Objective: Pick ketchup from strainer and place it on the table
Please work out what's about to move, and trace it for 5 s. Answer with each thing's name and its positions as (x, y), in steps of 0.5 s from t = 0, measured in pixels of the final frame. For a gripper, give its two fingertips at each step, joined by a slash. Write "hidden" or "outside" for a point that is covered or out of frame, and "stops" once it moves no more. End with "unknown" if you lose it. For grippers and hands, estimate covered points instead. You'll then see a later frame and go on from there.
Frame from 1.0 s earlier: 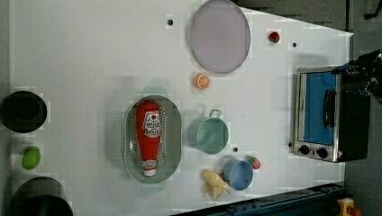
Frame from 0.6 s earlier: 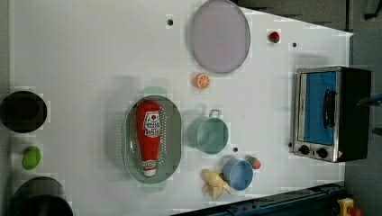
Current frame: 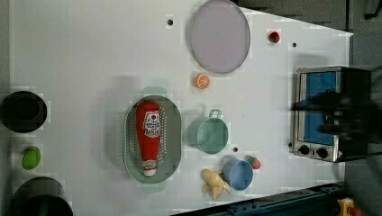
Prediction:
red ketchup bottle: (149, 136) (149, 136) (149, 136) (149, 136) (149, 136) (149, 135) (154, 133) (169, 130) (207, 110) (250, 86) (264, 90)
robot gripper: (291, 107)/(318, 128) (222, 128)/(252, 135) (175, 146)/(206, 151) (157, 142)/(184, 146) (143, 139)/(166, 141) (139, 136)/(159, 137) (142, 129)/(162, 131) (157, 124)/(178, 127) (195, 102)/(216, 107) (238, 79)/(260, 83) (253, 84)/(273, 87)

